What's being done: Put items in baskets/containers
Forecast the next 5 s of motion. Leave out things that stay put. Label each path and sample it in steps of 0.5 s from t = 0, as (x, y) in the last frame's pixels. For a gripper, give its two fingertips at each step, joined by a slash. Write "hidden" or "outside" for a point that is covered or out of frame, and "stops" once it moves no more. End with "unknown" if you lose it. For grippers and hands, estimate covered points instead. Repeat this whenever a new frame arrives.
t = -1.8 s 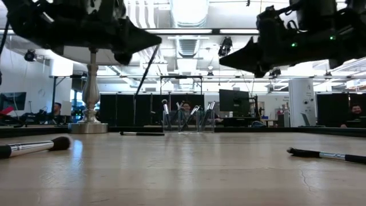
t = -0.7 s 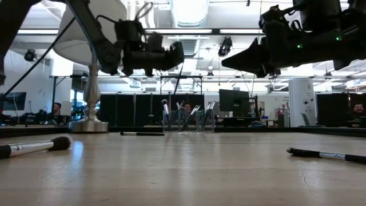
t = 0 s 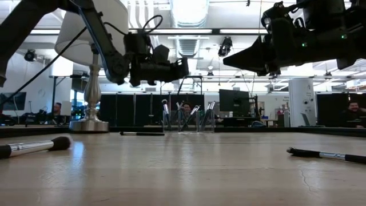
thin black makeup brush: (180, 88) (180, 92) (175, 113) stops
black eyebrow comb brush: (343, 157) (343, 157) (343, 157) (343, 157) (343, 157) (343, 157) (343, 157) (343, 157) (343, 157) (341, 156) (297, 105)
robot's left gripper: (185, 73)/(185, 73) (184, 79)/(184, 79) (184, 84)/(185, 83) (189, 76)/(191, 75) (181, 63)/(181, 62) (130, 77)/(130, 77) (121, 86)/(121, 86) (120, 89)/(120, 89) stops
robot's right gripper: (222, 63)/(222, 63) (222, 63)/(222, 63) (223, 62)/(223, 62) (223, 62)/(223, 63) (221, 62)/(221, 62) (230, 89)/(231, 89) (312, 96)/(313, 98) (335, 139)/(339, 138) (326, 151)/(330, 150) (332, 162)/(333, 162) (275, 91)/(275, 91)

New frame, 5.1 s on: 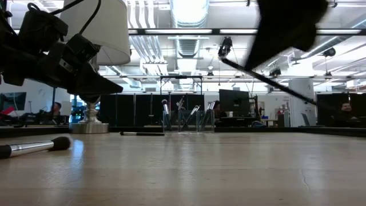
black eyebrow comb brush: (283, 88) (182, 147) (181, 148) (181, 148) (180, 148) (179, 147) (179, 145) (176, 143) stops
robot's left gripper: (120, 89)/(120, 89) (120, 90)/(120, 90) (118, 96)/(118, 96) (116, 100)/(116, 100) (115, 100)/(115, 100) (115, 100)/(115, 100) (115, 101)/(115, 101) (115, 101)/(115, 101) (113, 91)/(110, 89) stops
robot's right gripper: (249, 73)/(250, 73) (174, 76)/(174, 76) (166, 80)/(167, 82) (134, 134)/(143, 136) (131, 152)/(138, 151) (135, 148)/(136, 148) (135, 130)/(136, 130) (139, 100)/(139, 100) (156, 78)/(156, 78) (198, 127)/(200, 127) (218, 142)/(220, 141)

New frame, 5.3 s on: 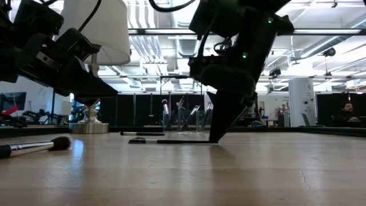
black eyebrow comb brush: (173, 141) (176, 141) (164, 125) (151, 74) (140, 29) (141, 23) (158, 32) (174, 40) (188, 58) (191, 77) (191, 91)
robot's left gripper: (114, 93)/(110, 91) (114, 93)/(110, 90) (120, 88)/(118, 84) (128, 65)/(128, 57) (136, 32)/(133, 22) (140, 20)/(138, 11) (141, 7)/(141, 5) (162, 16)/(163, 15) (192, 47)/(192, 47) (193, 71)/(193, 71) (193, 86)/(193, 86)
robot's right gripper: (213, 140)/(216, 139) (212, 146)/(213, 146) (197, 139)/(197, 139) (177, 92)/(177, 92) (157, 54)/(157, 54) (156, 49)/(156, 50) (156, 50)/(156, 50) (180, 70)/(184, 72) (243, 74)/(243, 74) (245, 67)/(245, 67) (247, 66)/(247, 66)

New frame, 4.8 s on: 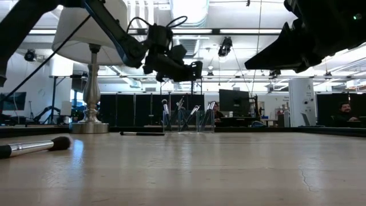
black eyebrow comb brush: (192, 87) (190, 96) (188, 106) (186, 113) stops
large powder brush: (26, 148) (26, 148) (26, 148) (26, 148) (26, 148) (26, 148) (26, 148) (25, 148) (21, 148) (25, 139) (65, 99)
robot's left gripper: (194, 78)/(194, 78) (189, 91)/(191, 91) (189, 86)/(193, 85) (187, 83)/(191, 83) (171, 56)/(171, 56) (82, 83)/(82, 83) (53, 105)/(51, 102) (41, 126)/(41, 127) (45, 142)/(47, 143) (48, 149)/(47, 150) (113, 80)/(113, 80)
robot's right gripper: (245, 67)/(245, 67) (247, 66)/(247, 66) (247, 66)/(247, 66) (247, 66)/(247, 66) (247, 68)/(247, 68) (245, 69)/(245, 69) (244, 69)/(244, 69) (245, 70)/(245, 70) (245, 70)/(245, 70) (245, 70)/(245, 70) (231, 99)/(231, 99)

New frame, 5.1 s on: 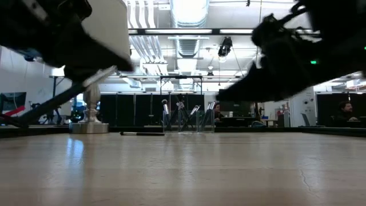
large powder brush: (73, 92) (129, 64) (110, 45) (122, 55) (131, 65) (171, 73) (211, 81) (204, 104) (203, 109) (202, 112) (201, 114)
robot's left gripper: (121, 65)/(120, 65) (150, 38)/(150, 38) (152, 32)/(152, 32) (152, 31)/(152, 31) (153, 29)/(153, 29) (142, 37)/(140, 32) (125, 44)/(124, 42) (125, 45)/(124, 44) (125, 56)/(125, 55) (124, 68)/(123, 67) (122, 77)/(122, 77)
robot's right gripper: (217, 100)/(217, 100) (164, 70)/(166, 73) (133, 44)/(140, 55) (128, 41)/(135, 53) (130, 45)/(131, 48) (168, 62)/(169, 63) (205, 76)/(206, 77) (202, 92)/(203, 93) (197, 99)/(201, 101) (201, 92)/(204, 92) (181, 100)/(181, 100)

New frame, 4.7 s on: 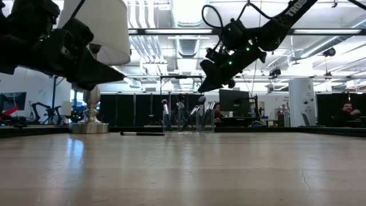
small black and silver eyeshadow brush: (142, 134) (142, 134) (142, 134) (144, 134) (155, 134) (162, 135) (164, 135) (165, 134) (167, 133) (168, 132) (175, 126)
robot's left gripper: (122, 76)/(122, 76) (121, 82)/(121, 82) (117, 113)/(117, 113) (120, 128)/(120, 128) (133, 134)/(133, 134) (141, 135)/(141, 135) (147, 128)/(149, 129) (144, 132)/(146, 133) (144, 135)/(146, 136) (144, 135)/(144, 135) (147, 127)/(147, 127)
robot's right gripper: (199, 92)/(199, 92) (174, 107)/(174, 107) (187, 108)/(187, 108) (187, 107)/(187, 107) (187, 104)/(187, 104) (189, 101)/(189, 101) (189, 101)/(189, 101) (190, 103)/(190, 103) (190, 103)/(190, 103) (192, 104)/(192, 104) (192, 105)/(192, 105)

